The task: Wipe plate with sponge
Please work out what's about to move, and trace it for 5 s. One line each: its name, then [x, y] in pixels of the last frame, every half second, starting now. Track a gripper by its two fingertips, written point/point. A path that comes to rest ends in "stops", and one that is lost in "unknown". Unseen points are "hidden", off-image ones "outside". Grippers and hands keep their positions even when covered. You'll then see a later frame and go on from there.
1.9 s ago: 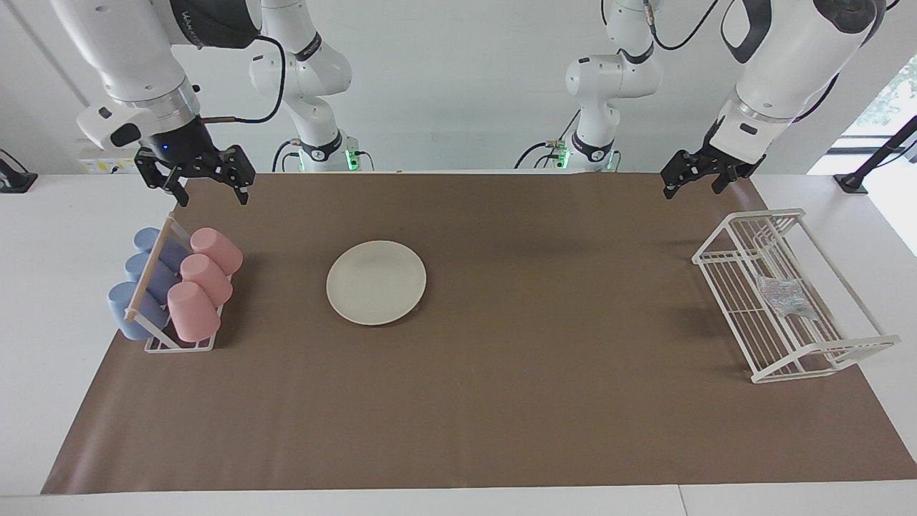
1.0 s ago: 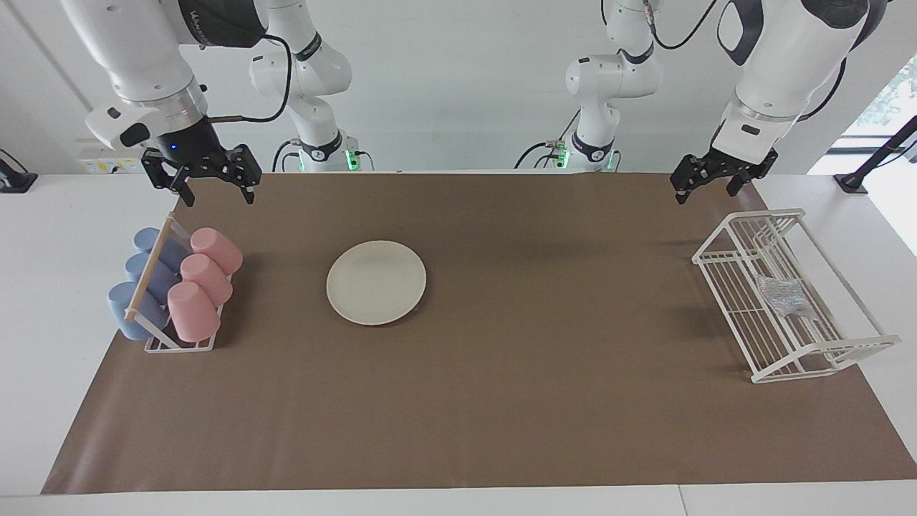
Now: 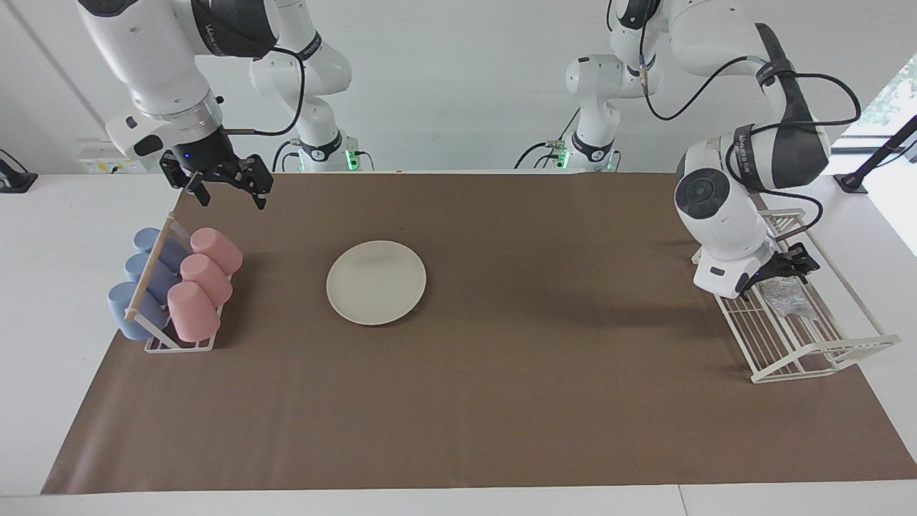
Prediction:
silver mesh sponge: [785, 297] [785, 297] [791, 300] [802, 301] [794, 290] [716, 256] [621, 209] [564, 207] [524, 204] [493, 200] [479, 194]
robot's left gripper: [748, 295]/[802, 277] [755, 306]/[807, 288] [773, 305]/[801, 294] [787, 303]/[788, 303] [787, 283]/[789, 282] [709, 245]/[710, 245] [642, 206]/[643, 206] [590, 206]/[590, 206] [550, 201]/[550, 202] [514, 197]/[514, 198] [499, 191]/[499, 192]
robot's right gripper: [208, 203]/[260, 206] [225, 200]/[276, 203] [225, 201]/[276, 205] [239, 201]/[286, 210] [257, 197]/[297, 214] [310, 182]/[340, 207] [347, 174]/[363, 204] [362, 170]/[373, 202] [397, 165]/[410, 196] [435, 160]/[450, 193] [452, 171]/[467, 204]

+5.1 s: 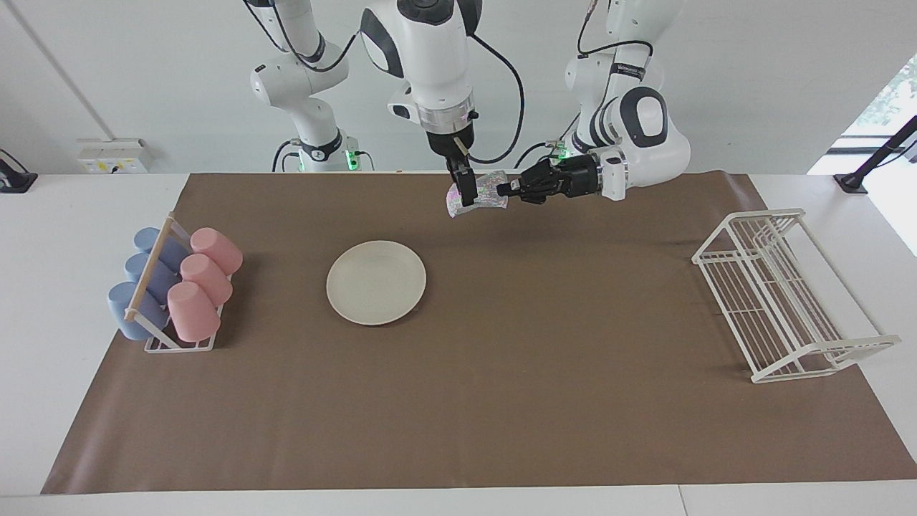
silver mesh sponge: [477, 193] [477, 194] [477, 195] [480, 195] [480, 193] [480, 191] [439, 229] [413, 250] [383, 268] [367, 277] [350, 278]
robot's left gripper: [499, 191]/[499, 192] [499, 193]/[499, 193] [499, 193]/[499, 193] [498, 192]/[498, 193] [497, 192]/[497, 192] [501, 183]/[499, 200] [507, 181]/[504, 204] [516, 186]/[524, 205] [543, 192]/[564, 207] [548, 197]/[578, 211] [550, 199]/[583, 209]
robot's right gripper: [454, 171]/[468, 205] [470, 175]/[481, 208] [470, 176]/[480, 207] [474, 189]/[477, 201] [475, 194]/[476, 195] [473, 191]/[474, 193] [432, 229]/[433, 231] [408, 260]/[409, 262] [381, 267]/[382, 268] [368, 275]/[369, 277] [343, 283]/[344, 284]

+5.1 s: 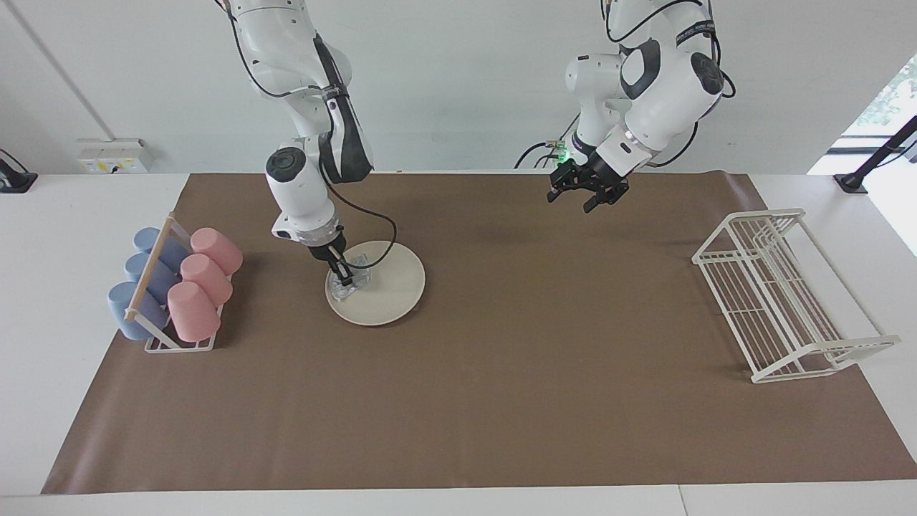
silver mesh sponge: [348, 278] [395, 281] [366, 294] [350, 295] [368, 290] [405, 271] [391, 244] [412, 210] [451, 197] [476, 205] [476, 205]
robot's left gripper: [550, 199]/[583, 209] [551, 200]/[585, 210] [551, 201]/[585, 210] [550, 202]/[584, 212] [557, 206]/[590, 214] [573, 213]/[605, 218] [560, 210]/[587, 218] [522, 199]/[538, 218] [498, 181]/[507, 206] [494, 175]/[503, 202] [476, 185]/[483, 199]
robot's right gripper: [344, 283]/[346, 284] [399, 283]/[400, 285] [381, 292]/[382, 293] [346, 301]/[347, 302] [394, 287]/[394, 289] [404, 279]/[405, 281] [378, 248]/[379, 249] [389, 211]/[390, 212] [455, 199]/[456, 201] [471, 207]/[472, 209] [470, 207]/[471, 209]

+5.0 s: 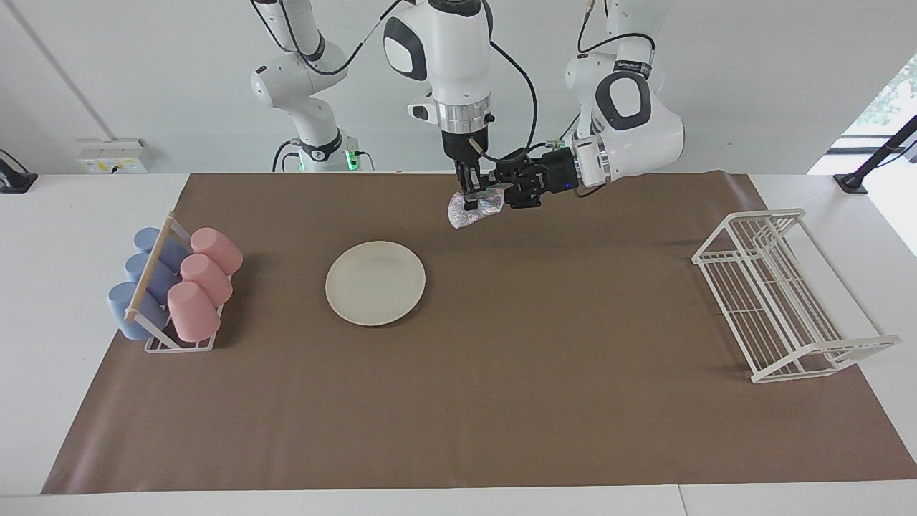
silver mesh sponge: [476, 205] [477, 207] [490, 214] [511, 221] [536, 225] [610, 221] [657, 227] [760, 261] [793, 282] [785, 290] [782, 294]
robot's left gripper: [477, 185]/[483, 199] [481, 193]/[483, 196] [486, 196]/[487, 198] [512, 207]/[514, 208] [544, 212]/[546, 212] [600, 208]/[604, 207] [668, 215]/[671, 213] [738, 246]/[741, 245] [782, 273]/[785, 272] [774, 282]/[777, 280] [759, 288]/[788, 277]
robot's right gripper: [470, 207]/[471, 209] [471, 207]/[471, 209] [451, 197]/[467, 221] [343, 192]/[382, 211] [237, 203]/[288, 209] [236, 204]/[289, 206] [222, 202]/[274, 205] [172, 200]/[227, 199] stops

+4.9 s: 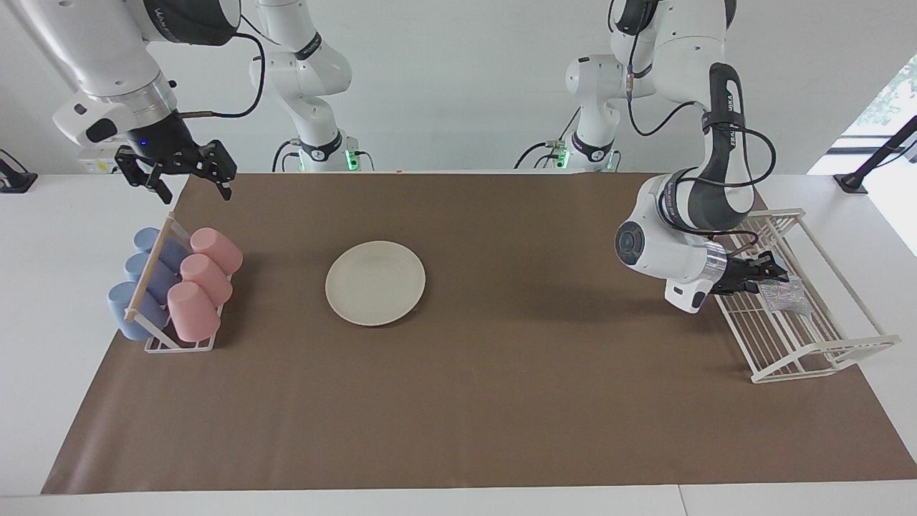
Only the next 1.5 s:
robot's left gripper: [762, 287]/[785, 278] [745, 290]/[789, 273] [722, 274]/[774, 256] [711, 227]/[755, 212]

